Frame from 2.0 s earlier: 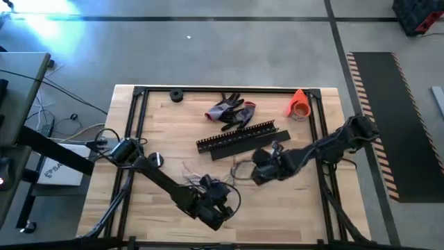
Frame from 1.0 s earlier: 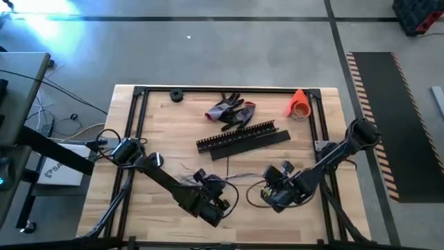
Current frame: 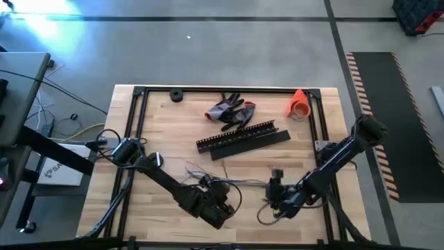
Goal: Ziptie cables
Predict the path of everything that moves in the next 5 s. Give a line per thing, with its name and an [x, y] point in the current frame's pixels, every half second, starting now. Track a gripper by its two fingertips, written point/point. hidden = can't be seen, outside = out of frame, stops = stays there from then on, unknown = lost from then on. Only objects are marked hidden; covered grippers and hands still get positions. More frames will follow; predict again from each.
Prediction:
left gripper: [228, 192]/[230, 193] [236, 194]/[238, 196] [238, 196]/[240, 198] [240, 199]/[241, 201] [240, 199]/[241, 201] [240, 199]/[241, 201] [238, 200]/[239, 202] [236, 201]/[237, 203] [235, 203]/[237, 205] stops
right gripper: [265, 185]/[264, 189] [253, 191]/[255, 203] [246, 192]/[247, 205] [239, 193]/[240, 207] [240, 196]/[240, 205] [240, 199]/[240, 202] [238, 198]/[239, 202] [235, 189]/[237, 195] [232, 175]/[233, 186] [229, 161]/[230, 176] [228, 165]/[229, 175]

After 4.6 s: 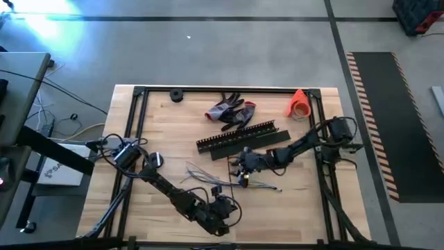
bundle of thin cables: [229, 183] [229, 184] [229, 184] [229, 185] [229, 187] [229, 189] [229, 192] stops
black zip tie: [230, 179] [231, 183] [232, 187] [234, 189] [236, 191] [235, 193] stops
right gripper: [228, 158]/[229, 174] [228, 166]/[229, 175] [228, 174]/[229, 176] [229, 175]/[230, 177] [230, 176]/[230, 178] [230, 179]/[230, 181] [230, 183]/[230, 185] stops

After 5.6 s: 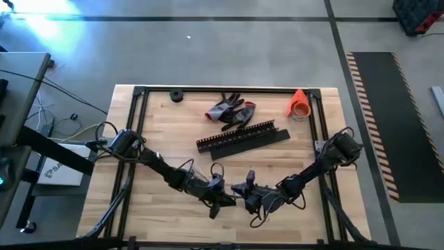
black zip tie: [234, 197] [234, 197] [234, 197] [233, 199] [238, 204] stops
left gripper: [236, 202]/[236, 205] [236, 202]/[236, 205] [235, 201]/[235, 203] [232, 198]/[232, 201] [232, 199]/[232, 201] [230, 194]/[230, 197] [230, 184]/[230, 187] [232, 180]/[232, 182] stops
right gripper: [231, 186]/[231, 188] [231, 187]/[231, 189] [231, 187]/[231, 189] [231, 189]/[231, 191] [230, 189]/[230, 191] [230, 186]/[230, 188] [231, 184]/[232, 187] [233, 184]/[234, 187] [236, 184]/[238, 187] [247, 210]/[252, 215] [242, 222]/[248, 225]

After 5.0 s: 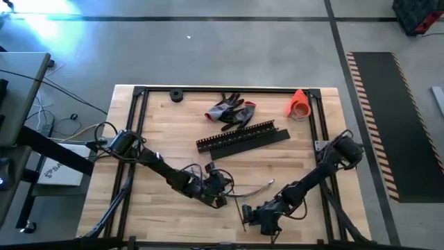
black zip tie: [238, 207] [237, 207] [234, 208] [234, 207] [237, 203] [240, 203] [242, 205] [242, 207] [242, 209] [243, 210] [245, 216]
left gripper: [231, 180]/[231, 182] [231, 180]/[231, 183] [229, 180]/[229, 182] [229, 180]/[229, 182] [234, 183]/[235, 185] [237, 185]/[238, 187] [241, 188]/[241, 190] [243, 191]/[243, 193] [241, 193]/[241, 195] [239, 194]/[239, 196] [237, 193]/[237, 195]
right gripper: [242, 222]/[248, 225] [235, 217]/[239, 219] [229, 217]/[234, 221] [232, 222]/[234, 225] [231, 219]/[233, 220] [236, 218]/[238, 220] [240, 210]/[242, 211] [242, 205]/[244, 209] [244, 208]/[247, 214] [246, 211]/[251, 220] [252, 222]/[263, 231]

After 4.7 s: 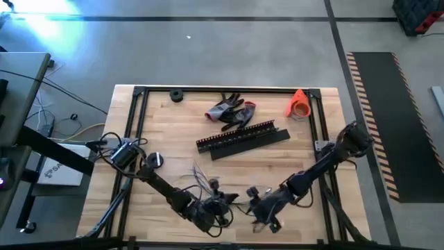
left gripper: [239, 194]/[239, 197] [236, 193]/[236, 195] [236, 192]/[236, 194] [236, 191]/[236, 193] [234, 189]/[234, 191] [232, 187]/[232, 189] [232, 187]/[232, 189] [232, 187]/[232, 190] [236, 190]/[236, 192] [238, 192]/[240, 195] [237, 189]/[240, 194]
right gripper: [246, 212]/[252, 222] [252, 223]/[262, 231] [251, 227]/[258, 232] [246, 230]/[253, 232] [242, 231]/[250, 234] [238, 232]/[246, 235] [240, 232]/[244, 234] [245, 227]/[247, 228] [245, 217]/[247, 217] [245, 211]/[247, 212] [246, 210]/[247, 212]

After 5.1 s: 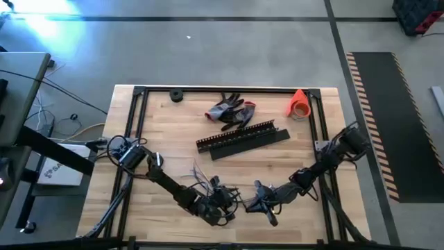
black zip tie: [243, 203] [244, 204] [244, 204] [244, 203] [244, 201] [242, 193] [243, 192] [243, 193] [243, 199] stops
left gripper: [237, 188]/[240, 194] [237, 187]/[240, 193] [238, 186]/[240, 191] [239, 186]/[241, 190] [243, 190]/[244, 192] [240, 188]/[241, 190] [237, 183]/[238, 185] [241, 183]/[242, 185] [241, 186]/[241, 188] stops

